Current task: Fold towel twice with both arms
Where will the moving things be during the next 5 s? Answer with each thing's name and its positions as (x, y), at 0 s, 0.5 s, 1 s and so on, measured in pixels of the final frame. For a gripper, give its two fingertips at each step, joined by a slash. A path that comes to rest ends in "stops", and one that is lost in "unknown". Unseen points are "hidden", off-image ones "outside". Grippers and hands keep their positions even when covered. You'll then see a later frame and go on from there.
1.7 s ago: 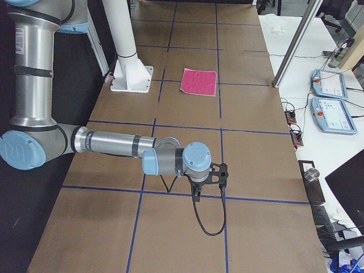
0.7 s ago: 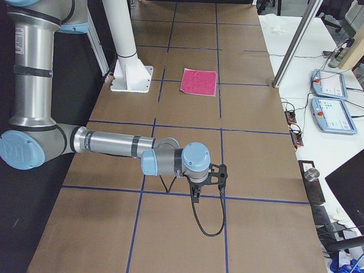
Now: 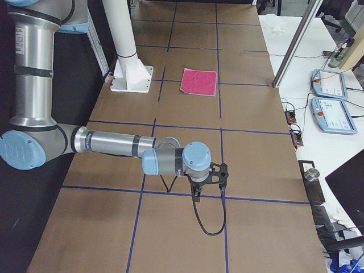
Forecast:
robot's left gripper: outside outside/(213, 1) (216, 14)/(218, 19) (209, 37)/(212, 43) (193, 56)/(197, 63) (189, 66)/(193, 72) (189, 68)/(192, 73) (187, 68)/(190, 74) (186, 70)/(188, 74) (186, 71)/(186, 71) (186, 68)/(186, 68)
robot's right gripper: (200, 175)/(198, 195) (214, 158)/(213, 178) (223, 133)/(226, 150) (226, 109)/(226, 124) (220, 98)/(219, 112) (216, 95)/(214, 108) (213, 89)/(210, 102) (212, 88)/(209, 101) stops

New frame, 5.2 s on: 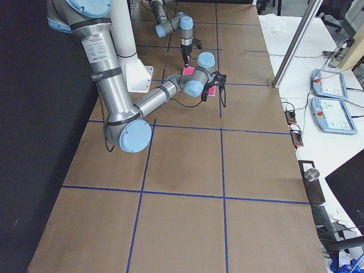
pink and grey towel: (199, 81) (199, 81) (199, 81) (199, 81) (199, 81) (199, 81) (199, 81) (200, 81) (200, 81) (204, 81) (207, 81)
robot's left gripper: (186, 68)/(186, 68) (186, 68)/(186, 68) (186, 68)/(186, 68) (186, 68)/(186, 68) (186, 68)/(186, 68) (186, 67)/(186, 68) (186, 67)/(186, 67) (186, 67)/(186, 67) (188, 66)/(188, 66) (195, 65)/(195, 65) (203, 67)/(204, 67)
robot's right gripper: (206, 87)/(203, 99) (190, 82)/(184, 92) (182, 83)/(176, 92) (183, 87)/(177, 95) (186, 87)/(181, 95) (186, 88)/(181, 95) (184, 88)/(181, 92) (183, 90)/(182, 90) (187, 87)/(187, 88) (196, 87)/(196, 87) (205, 85)/(205, 85)

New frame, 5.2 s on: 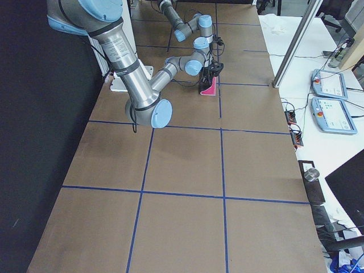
pink and grey towel: (208, 81) (212, 83) (213, 83) (214, 83) (214, 84) (214, 84) stops
robot's left gripper: (208, 68)/(208, 68) (216, 66)/(219, 69) (217, 62)/(223, 67) (208, 66)/(215, 71) (200, 69)/(208, 74) (196, 72)/(202, 77) (199, 71)/(205, 75) (201, 70)/(206, 74) (202, 71)/(205, 74) (204, 72)/(204, 72) (208, 80)/(208, 80)
robot's right gripper: (210, 85)/(210, 85) (225, 90)/(223, 92) (234, 88)/(228, 97) (239, 87)/(233, 98) (237, 90)/(233, 101) (237, 94)/(232, 105) (237, 95)/(232, 106) (237, 95)/(232, 107) (237, 96)/(232, 107) (236, 97)/(232, 109) (232, 105)/(228, 117)

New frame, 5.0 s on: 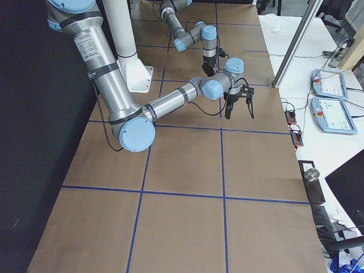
robot's left gripper: (208, 80)/(209, 81) (212, 87)/(213, 87) (216, 92)/(216, 92) (214, 92)/(218, 95) (217, 86)/(225, 90) (218, 66)/(225, 71) (216, 36)/(219, 41) (215, 12)/(216, 16) outside/(210, 3) outside outside
robot's right gripper: (231, 106)/(228, 118) (231, 115)/(229, 127) (232, 115)/(230, 128) (231, 116)/(229, 129) (232, 116)/(230, 129) (231, 128)/(233, 142) (226, 149)/(232, 166) (210, 165)/(212, 185) (199, 175)/(199, 195) (194, 178)/(192, 198) (191, 179)/(188, 199)

